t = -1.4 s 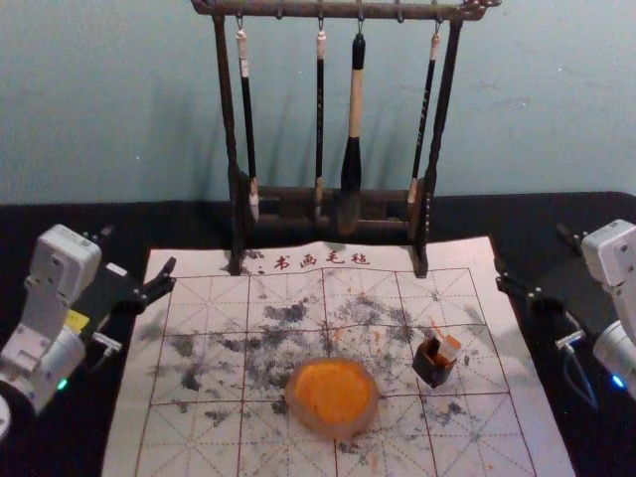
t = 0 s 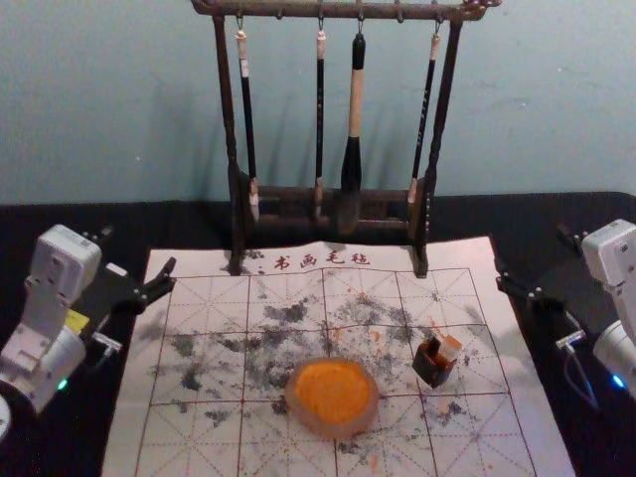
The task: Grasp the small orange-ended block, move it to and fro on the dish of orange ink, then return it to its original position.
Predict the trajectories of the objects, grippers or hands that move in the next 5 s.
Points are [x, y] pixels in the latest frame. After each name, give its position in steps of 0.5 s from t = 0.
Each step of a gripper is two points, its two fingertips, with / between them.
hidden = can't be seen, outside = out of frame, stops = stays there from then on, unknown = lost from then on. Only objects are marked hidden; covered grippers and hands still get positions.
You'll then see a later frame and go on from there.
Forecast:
robot's right gripper: [501, 259]/[558, 228] [501, 259]/[558, 228] [496, 260]/[553, 226] [471, 317]/[520, 269] [451, 360]/[493, 312] [441, 364]/[480, 320] [434, 366]/[472, 323] [434, 367]/[471, 323] [437, 360]/[466, 327] [449, 350]/[459, 338] [453, 347]/[457, 342]

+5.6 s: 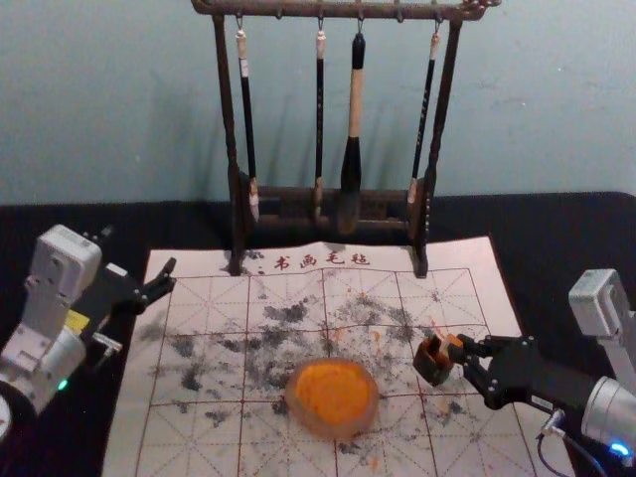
small orange-ended block: [444, 356] [444, 353] [447, 334] [437, 309] [396, 331] [368, 364] [350, 392] [336, 397] [328, 395] [320, 393] [320, 378]
robot's right gripper: [454, 345]/[458, 340] [454, 343]/[458, 338] [461, 322]/[465, 317] [450, 291]/[454, 287] [404, 312]/[407, 306] [376, 356]/[379, 350] [357, 385]/[360, 378] [342, 388]/[345, 381] [332, 394]/[335, 387] [326, 387]/[329, 380] [326, 366]/[328, 359]

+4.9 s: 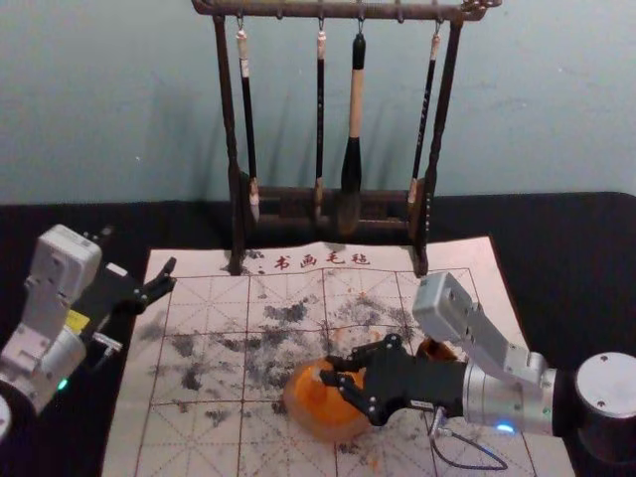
small orange-ended block: [317, 382] [330, 365] [348, 371] [341, 384] [333, 398] [329, 384] [339, 370] [357, 377] [347, 398] [327, 397] [317, 379]
robot's right gripper: [324, 370]/[327, 364] [335, 353]/[338, 347] [353, 359]/[355, 353] [355, 383]/[358, 376] [341, 395]/[344, 388] [333, 372]/[335, 365] [345, 357]/[348, 351] [363, 367]/[365, 361] [353, 390]/[355, 383] [332, 387]/[334, 380] [323, 367]/[325, 361]

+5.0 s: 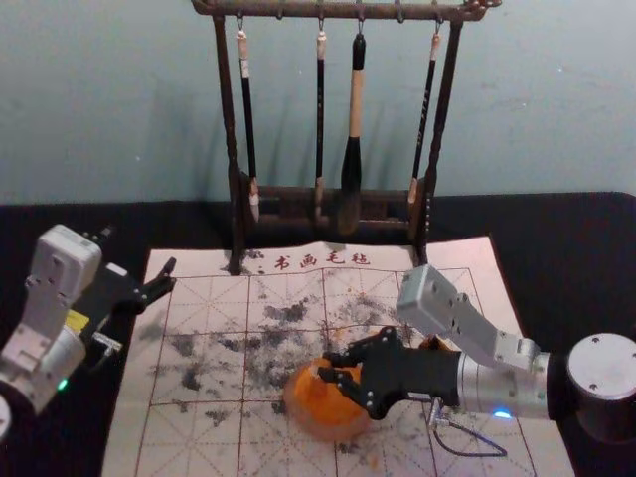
small orange-ended block: [317, 379] [343, 366] [354, 382] [344, 402] [327, 395] [327, 379] [354, 356] [404, 322] [447, 312] [452, 330] [448, 341]
robot's right gripper: [323, 367]/[325, 361] [345, 355]/[347, 348] [358, 372]/[361, 366] [349, 394]/[351, 387] [332, 385]/[334, 378] [334, 369]/[336, 362] [356, 356]/[358, 350] [413, 302]/[416, 296] [456, 302]/[460, 296] [461, 320]/[464, 314] [456, 330]/[460, 325]

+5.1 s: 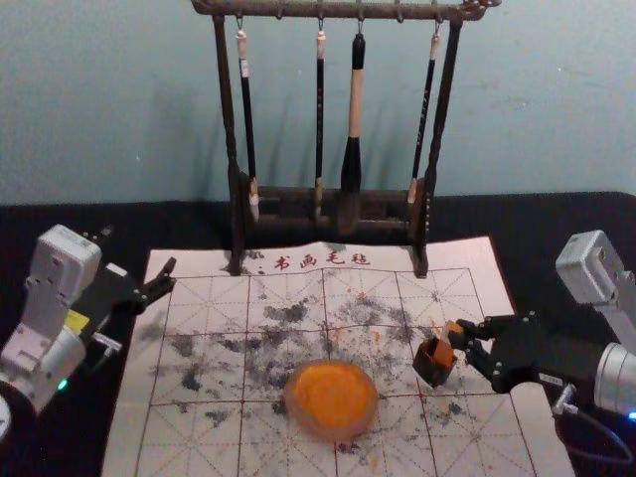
small orange-ended block: [447, 343] [442, 352] stops
robot's right gripper: [454, 332]/[458, 327] [448, 345]/[451, 340] [445, 350]/[448, 344] [445, 349]/[449, 344] [444, 350]/[449, 343] [433, 361]/[453, 331] [428, 372]/[461, 322] [437, 317]/[482, 273] [510, 269]/[573, 242] [517, 301]/[578, 274] [517, 299]/[577, 272]

